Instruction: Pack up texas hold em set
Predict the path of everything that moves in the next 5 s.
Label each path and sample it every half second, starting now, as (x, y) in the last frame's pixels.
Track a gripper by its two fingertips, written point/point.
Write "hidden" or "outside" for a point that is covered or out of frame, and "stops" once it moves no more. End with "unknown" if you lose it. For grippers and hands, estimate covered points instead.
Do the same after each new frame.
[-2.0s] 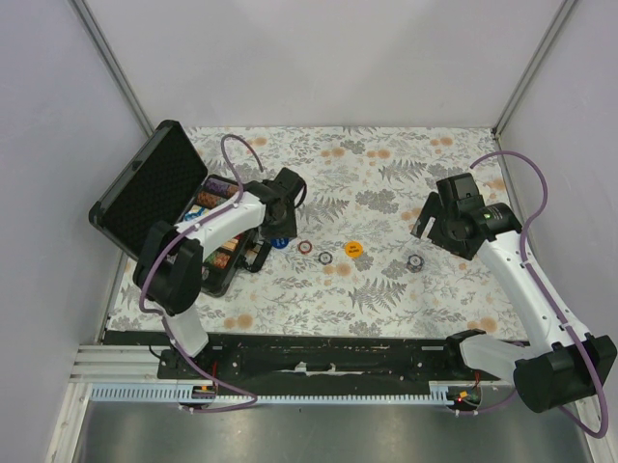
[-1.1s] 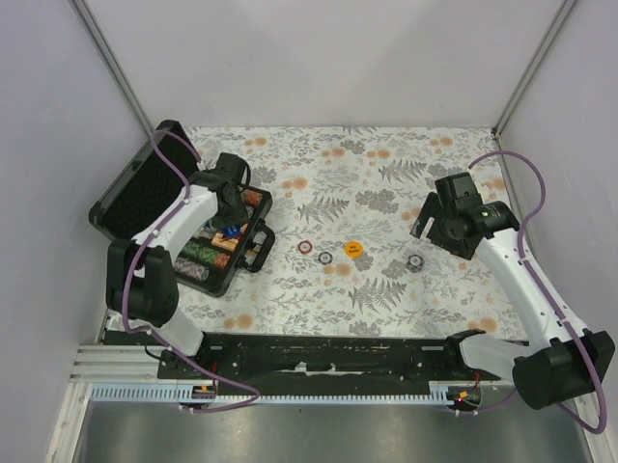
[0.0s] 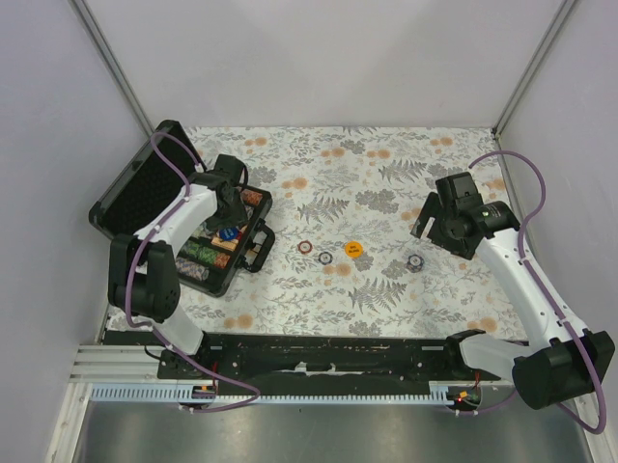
orange big blind button: (353, 249) (353, 249) (353, 249) (353, 249) (353, 249) (353, 249) (353, 249) (353, 249) (344, 246) (325, 238) (290, 223)
robot's left gripper: (217, 234)/(238, 227) (233, 218)/(260, 212) (319, 242)/(346, 251) (337, 244)/(361, 252) (339, 248)/(360, 255) (342, 248)/(361, 254) (344, 247)/(362, 253) (346, 247)/(361, 252) (341, 246)/(356, 250) (324, 232)/(339, 236) (290, 220)/(305, 222)
robot's right gripper: (418, 235)/(451, 250) (417, 235)/(450, 250) (419, 231)/(452, 247) (431, 233)/(465, 249) (431, 233)/(465, 250) (430, 234)/(464, 251) (429, 235)/(463, 251) (429, 235)/(463, 252) (429, 235)/(462, 252) stops

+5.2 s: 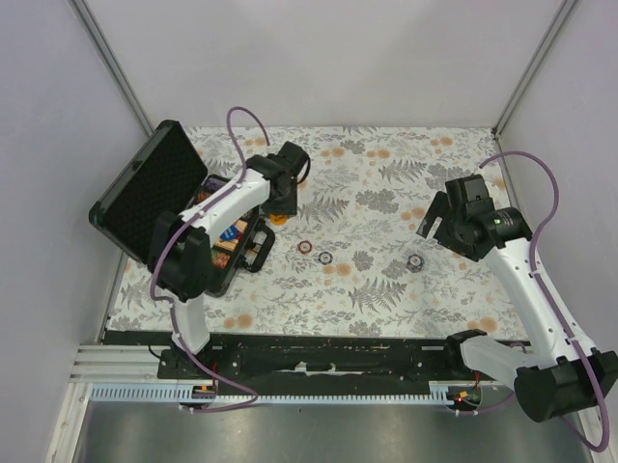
orange big blind button: (278, 218) (229, 218) (202, 216) (197, 218) (197, 220) (197, 221) (197, 221) hidden (197, 221) stops
robot's left gripper: (271, 216)/(287, 216) (221, 217)/(236, 213) (191, 217)/(205, 209) (188, 220)/(201, 212) (184, 224)/(203, 213) (187, 218)/(208, 204) (222, 208)/(246, 198) (224, 215)/(249, 208) stops
robot's right gripper: (424, 233)/(457, 249) (422, 233)/(455, 249) (422, 233)/(455, 249) (422, 233)/(455, 250) (422, 234)/(455, 250) (414, 232)/(446, 247) (369, 241)/(400, 248) (307, 261)/(337, 252) (315, 259)/(339, 248) stops

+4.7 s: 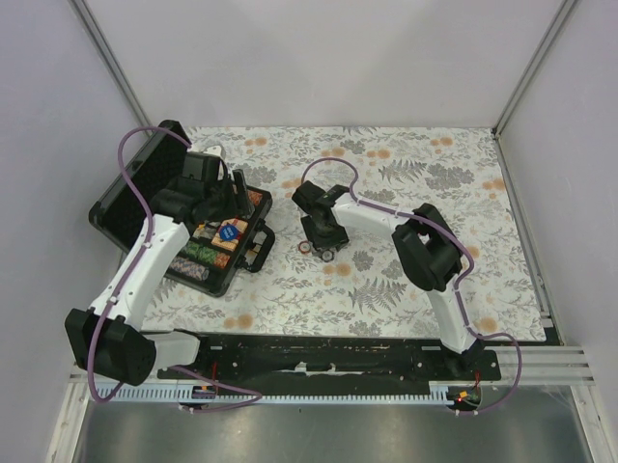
grey and white poker chip: (327, 256) (331, 259) (332, 260) (332, 260) (332, 261) (331, 261) (336, 259) (355, 252) (385, 250) (410, 257) (417, 258)
robot's left gripper: (227, 213)/(252, 207) (228, 212)/(253, 207) (228, 212)/(253, 207) (229, 212)/(253, 207) (229, 211)/(253, 206) (230, 212)/(254, 207) (230, 212)/(254, 206) (236, 213)/(259, 207) (262, 219)/(285, 216) (286, 231)/(308, 229) (294, 231)/(315, 229)
robot's right gripper: (320, 255)/(337, 250) (318, 257)/(337, 250) (320, 263)/(341, 256) (324, 267)/(342, 261) (324, 267)/(343, 260) (325, 265)/(338, 259) (327, 263)/(338, 258) (348, 251)/(360, 248) (385, 251)/(399, 251) (406, 258)/(420, 259) (412, 258)/(425, 261)

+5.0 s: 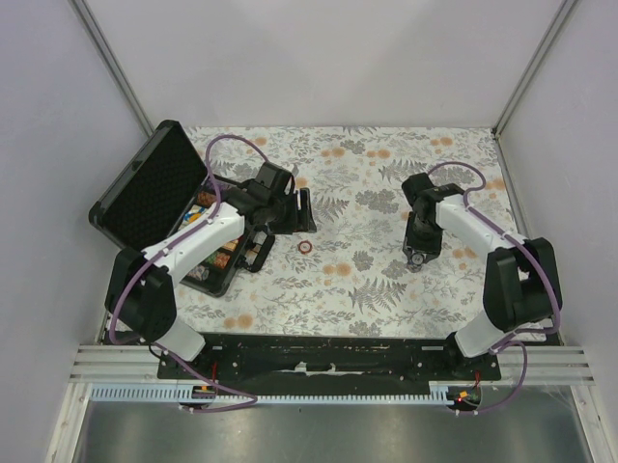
grey and white poker chip: (417, 258) (415, 259) (414, 259) (414, 259) (414, 259) (413, 260) (413, 258) (406, 249) (381, 240) (364, 235) (359, 236)
grey and white poker chip: (415, 261) (415, 261) (415, 261) (415, 261) (415, 261) (413, 262) (413, 260) (406, 251) (381, 241) (364, 236) (359, 237)
robot's left gripper: (294, 231)/(316, 230) (294, 231)/(316, 230) (295, 231)/(316, 229) (295, 232)/(316, 230) (294, 232)/(316, 230) (294, 231)/(316, 229) (292, 235)/(314, 233) (291, 238)/(312, 236) (315, 249)/(340, 249) (331, 245)/(350, 243) (340, 237)/(356, 233)
robot's right gripper: (411, 258)/(425, 261) (408, 257)/(425, 260) (402, 258)/(432, 263) (402, 259)/(428, 266) (401, 263)/(421, 270) (403, 264)/(417, 269) (404, 265)/(418, 270) (400, 249)/(414, 255) (369, 241)/(382, 250) (352, 236)/(363, 246) (347, 238)/(358, 249)

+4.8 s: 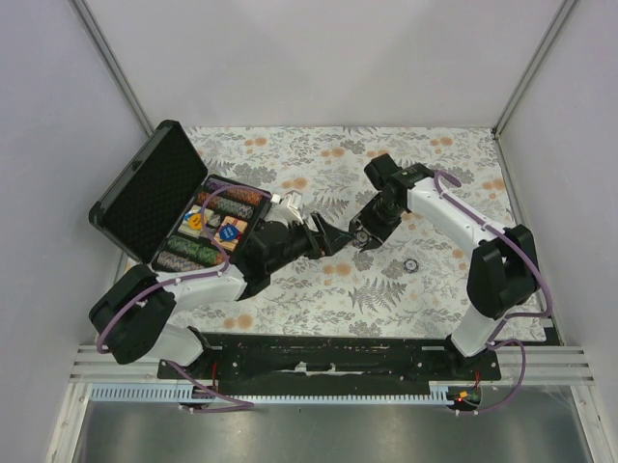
grey and white poker chip: (360, 236) (357, 235) (353, 234) (351, 233) (351, 233) (349, 235) (338, 243) hidden hidden hidden hidden
grey and white poker chip: (360, 237) (357, 236) (353, 235) (351, 234) (351, 234) (349, 236) (338, 244) hidden hidden hidden hidden
robot's left gripper: (336, 237)/(353, 235) (342, 238)/(357, 233) (345, 241)/(358, 234) (348, 239)/(355, 233) (348, 237)/(353, 234) (347, 238)/(352, 234) (333, 247)/(340, 245) (275, 242)/(283, 242) (237, 248)/(246, 249) (222, 256)/(230, 260) (212, 264)/(220, 269)
robot's right gripper: (349, 239)/(361, 250) (345, 238)/(356, 249) (343, 237)/(354, 248) (340, 236)/(351, 247) (339, 235)/(349, 246) (335, 232)/(353, 250) (339, 213)/(363, 237) (368, 231)/(391, 253) (375, 230)/(398, 252) (381, 229)/(403, 251) (384, 228)/(406, 250)

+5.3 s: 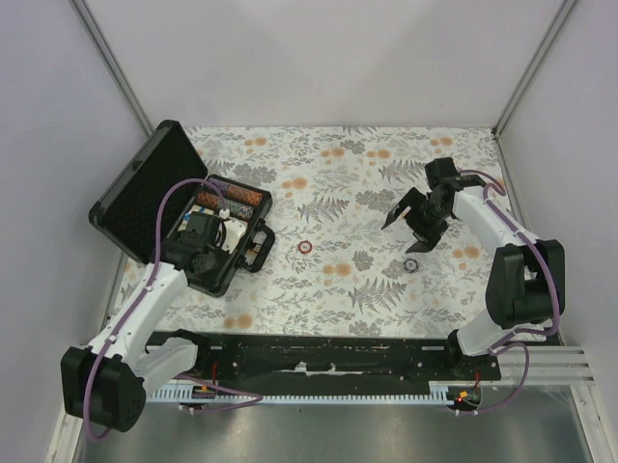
robot's left gripper: (208, 272)/(216, 277) (204, 271)/(212, 276) (205, 274)/(213, 278) (203, 272)/(212, 276) (201, 269)/(212, 275) (202, 264)/(219, 273) (201, 264)/(220, 274) (196, 265)/(215, 276) (193, 264)/(213, 275) (194, 263)/(214, 274) (195, 257)/(215, 267)
robot's right gripper: (384, 228)/(406, 250) (384, 229)/(405, 251) (384, 229)/(405, 251) (385, 228)/(406, 251) (387, 227)/(407, 250) (387, 227)/(408, 250) (387, 227)/(408, 250) (387, 227)/(407, 250) (388, 228)/(407, 251) (389, 229)/(409, 252) (396, 234)/(418, 255)

